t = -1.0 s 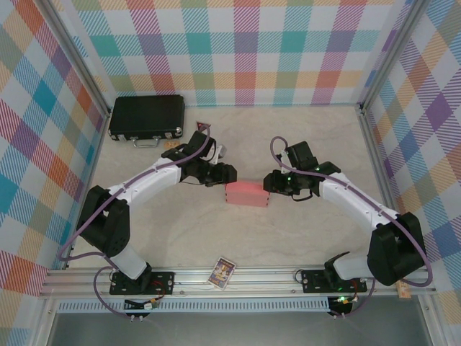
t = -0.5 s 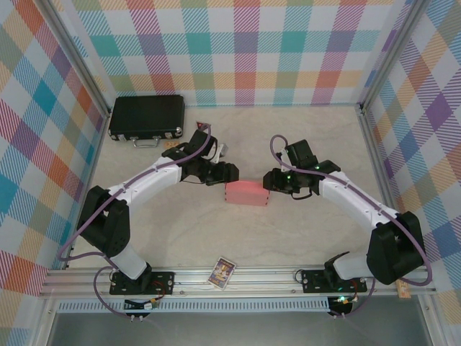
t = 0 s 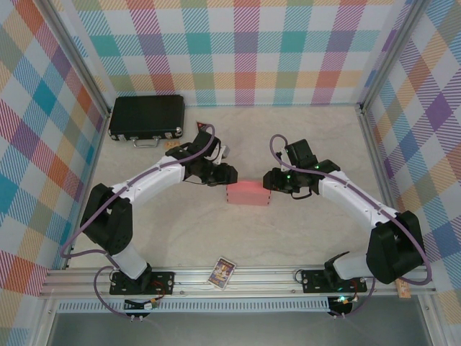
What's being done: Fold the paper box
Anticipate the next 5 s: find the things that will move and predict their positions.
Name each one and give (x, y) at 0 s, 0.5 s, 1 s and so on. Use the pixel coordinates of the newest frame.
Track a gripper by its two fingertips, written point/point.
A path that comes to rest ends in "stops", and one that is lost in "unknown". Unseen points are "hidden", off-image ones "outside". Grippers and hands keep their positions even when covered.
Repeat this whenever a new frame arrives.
robot's left gripper: (228, 182)/(236, 181) (228, 183)/(235, 182) (225, 187)/(234, 186) (224, 183)/(237, 182) (218, 182)/(234, 181) (220, 192)/(233, 191) (221, 198)/(232, 198) (219, 208)/(231, 207) (200, 188)/(221, 190) (160, 163)/(186, 167) (142, 168)/(167, 168)
robot's right gripper: (264, 185)/(271, 186) (264, 185)/(271, 186) (266, 190)/(273, 191) (266, 182)/(275, 183) (264, 180)/(275, 181) (265, 188)/(274, 190) (267, 195)/(276, 197) (270, 208)/(279, 210) (285, 190)/(297, 192) (318, 167)/(334, 171) (325, 166)/(342, 170)

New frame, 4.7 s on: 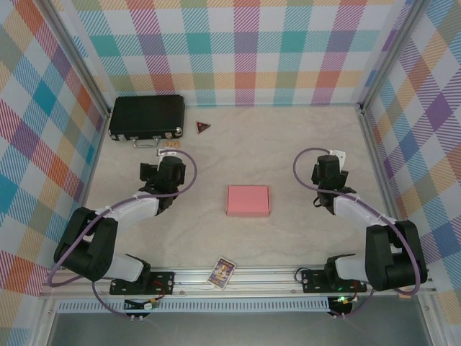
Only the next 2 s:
robot's right gripper: (323, 169)/(339, 173) (321, 167)/(337, 170) (312, 166)/(329, 168) (307, 167)/(331, 169) (307, 167)/(331, 169)

